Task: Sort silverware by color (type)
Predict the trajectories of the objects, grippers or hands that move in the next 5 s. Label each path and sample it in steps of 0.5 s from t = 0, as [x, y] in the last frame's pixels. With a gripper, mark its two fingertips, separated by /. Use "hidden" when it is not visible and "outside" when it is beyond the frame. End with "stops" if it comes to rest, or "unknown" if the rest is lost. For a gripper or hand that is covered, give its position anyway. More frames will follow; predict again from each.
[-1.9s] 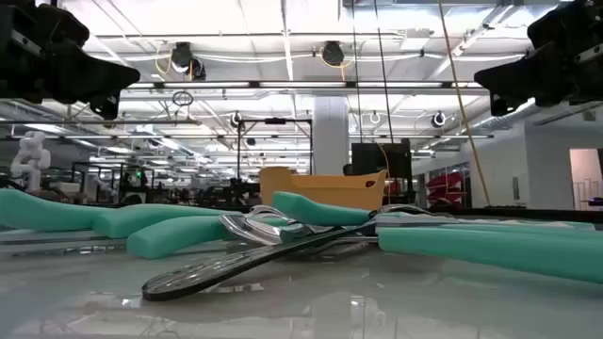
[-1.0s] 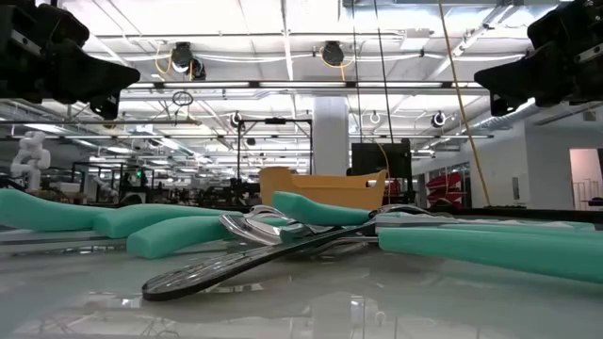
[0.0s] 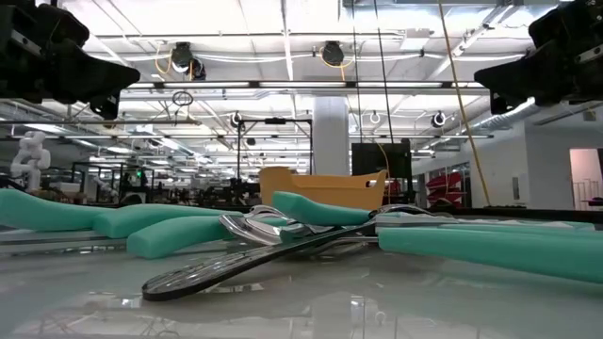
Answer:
robot's left gripper: [139, 75]/[137, 74] [139, 75]/[137, 74] [139, 74]/[138, 73] [139, 74]/[138, 73] [141, 75]/[139, 74] [146, 67]/[146, 66] outside [185, 43]/[184, 42] [217, 74]/[216, 73] [234, 77]/[233, 76] [239, 67]/[238, 66]
robot's right gripper: [470, 103]/[469, 103] [474, 68]/[474, 68] outside outside [434, 14]/[434, 14] [405, 76]/[404, 76] [392, 108]/[392, 109] [393, 124]/[393, 124] [454, 95]/[454, 95] [501, 143]/[501, 144] [499, 190]/[505, 202]

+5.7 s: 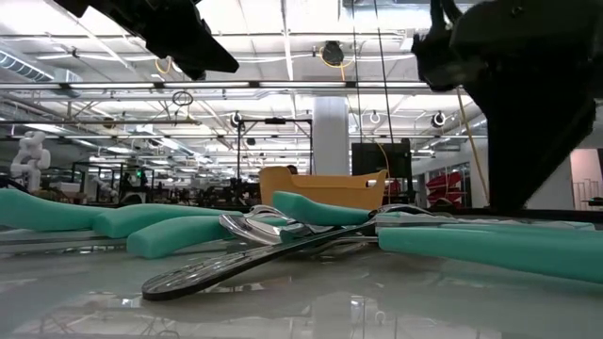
silver metal spoon: [448, 224] [448, 224] [448, 224] [422, 135] [398, 57] [388, 34] [386, 47] [385, 60] [361, 78] [332, 96] [325, 140]
robot's left gripper: [240, 69]/[239, 68] [239, 70]/[238, 69] [239, 70]/[238, 69] [239, 70]/[238, 69] [267, 127]/[266, 127] [290, 182]/[290, 183] [273, 189]/[273, 189] [251, 176]/[251, 177] [242, 132]/[242, 133] [228, 125]/[229, 125] [228, 125]/[229, 125]
robot's right gripper: [489, 234]/[500, 232] [496, 273]/[508, 266] [506, 264]/[508, 263] [475, 159]/[476, 160] [408, 66]/[408, 66] [409, 74]/[409, 73] [409, 80]/[410, 79] [405, 89]/[406, 88] [378, 104]/[379, 104] [343, 109]/[344, 110] [339, 156]/[340, 156]

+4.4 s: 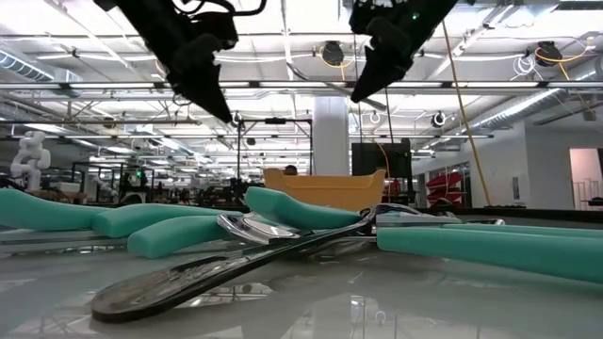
silver metal spoon: [334, 87] [326, 131] [320, 165] hidden hidden hidden hidden hidden hidden hidden hidden
robot's right gripper: [348, 107]/[348, 107] [338, 148]/[338, 148] [339, 180]/[340, 180] [340, 198]/[341, 197] [339, 199]/[340, 198] [339, 199]/[340, 198] [336, 197]/[337, 196] [332, 193]/[337, 189] [336, 133]/[339, 133] [372, 102]/[369, 106] [386, 86]/[379, 92]

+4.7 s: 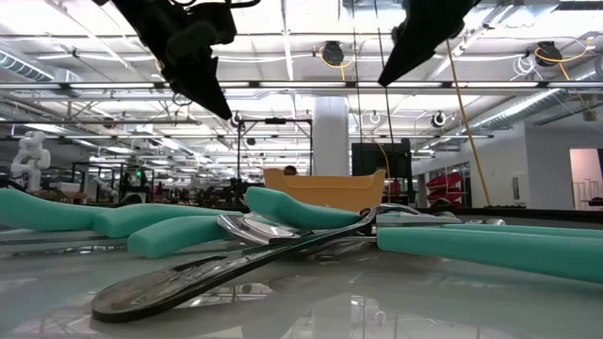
robot's left gripper: [231, 118]/[231, 118] [224, 107]/[224, 106] [221, 132]/[221, 132] [221, 135]/[221, 134] [244, 81]/[244, 79] [236, 61]/[238, 59] [188, 116]/[199, 119] [194, 115]/[203, 120] [155, 145]/[190, 159] [114, 158]/[150, 178] [111, 169]/[153, 187]
robot's right gripper: [382, 89]/[378, 96] [380, 103]/[370, 107] [364, 177]/[353, 169] [329, 149]/[323, 152] [353, 127]/[340, 139] [378, 110]/[356, 129] [503, 83]/[428, 115] outside/[531, 109] outside/[540, 127] outside/[525, 122] outside/[534, 116]

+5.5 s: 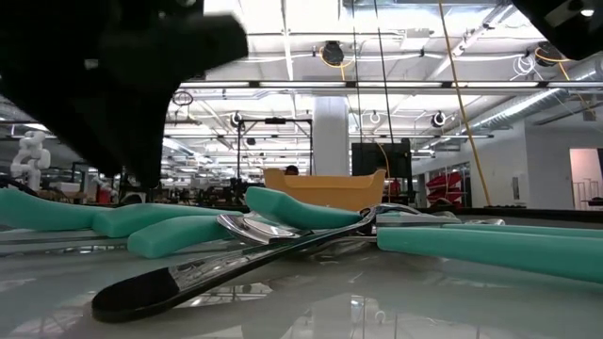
teal-handled spoon: [75, 214] [75, 215] [74, 215] [74, 217] [74, 218] [128, 123] [212, 3] hidden hidden [325, 2] [325, 2]
robot's left gripper: [113, 176]/[146, 188] [119, 203]/[152, 213] [118, 206]/[152, 217] [112, 244]/[135, 253] [116, 236]/[123, 239] [142, 178]/[150, 181] [255, 16]/[263, 12] outside outside [338, 11]/[340, 14] [339, 13]/[341, 15]
robot's right gripper: outside/[594, 101] outside outside outside outside outside outside/[509, 74] outside outside [437, 10]/[403, 10] [431, 33]/[425, 33]

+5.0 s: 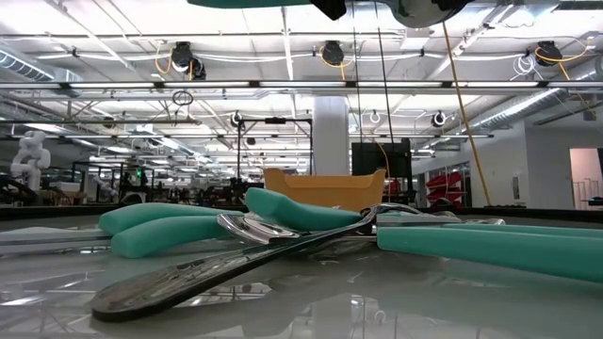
teal-handled spoon: [325, 2] [337, 23] [356, 62] hidden hidden hidden hidden hidden hidden hidden hidden
robot's left gripper: [339, 13]/[341, 15] [336, 41]/[348, 44] [315, 42]/[323, 49] [352, 46]/[368, 47] [379, 47]/[411, 27] outside outside [409, 1]/outside [408, 0]/outside outside outside
robot's right gripper: [431, 33]/[425, 33] [437, 58]/[436, 58] [453, 79]/[453, 79] [494, 84]/[494, 84] [575, 70]/[574, 70] outside [579, 17]/[578, 17] outside outside outside outside

